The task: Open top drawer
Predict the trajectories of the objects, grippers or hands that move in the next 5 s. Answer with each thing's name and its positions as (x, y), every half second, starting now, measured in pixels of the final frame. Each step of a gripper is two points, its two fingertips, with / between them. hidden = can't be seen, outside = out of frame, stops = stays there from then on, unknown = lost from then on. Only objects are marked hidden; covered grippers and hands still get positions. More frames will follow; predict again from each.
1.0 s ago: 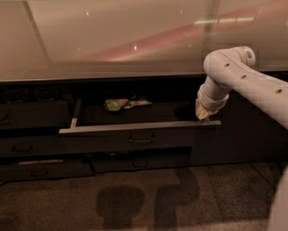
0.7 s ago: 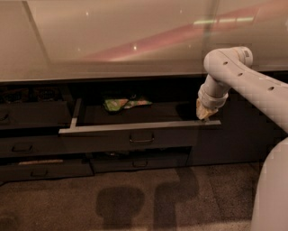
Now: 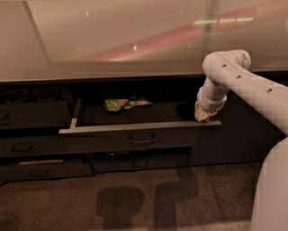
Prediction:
dark gray drawer: (140, 120) (140, 125) (141, 131) (141, 134) (141, 134) (141, 134) (142, 140) stops
green chip bag: (127, 101) (127, 106) (126, 111) (126, 114) (126, 114) (126, 114) (127, 120) stops
robot gripper: (197, 119)/(199, 121) (198, 124)/(201, 126) (200, 128)/(203, 131) (201, 132)/(205, 134) (201, 132)/(205, 134) (197, 128)/(205, 137) (187, 114)/(210, 148) (187, 114)/(210, 148) (184, 114)/(210, 148) (184, 113)/(211, 148) (183, 113)/(213, 149)

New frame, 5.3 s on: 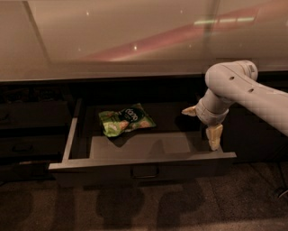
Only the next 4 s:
dark gray drawer: (142, 140) (142, 141) (141, 142) (142, 143) (142, 144) (142, 145) (142, 145) (143, 155) (143, 155)
green chip bag: (127, 120) (127, 122) (126, 122) (126, 124) (126, 125) (126, 126) (126, 126) (126, 137) (126, 137)
robot gripper: (182, 112)/(214, 150) (182, 114)/(215, 152) (183, 117)/(219, 155) (183, 119)/(220, 157) (183, 120)/(221, 159) (183, 122)/(222, 161) (180, 124)/(216, 162) (184, 132)/(228, 175) (185, 127)/(228, 170)

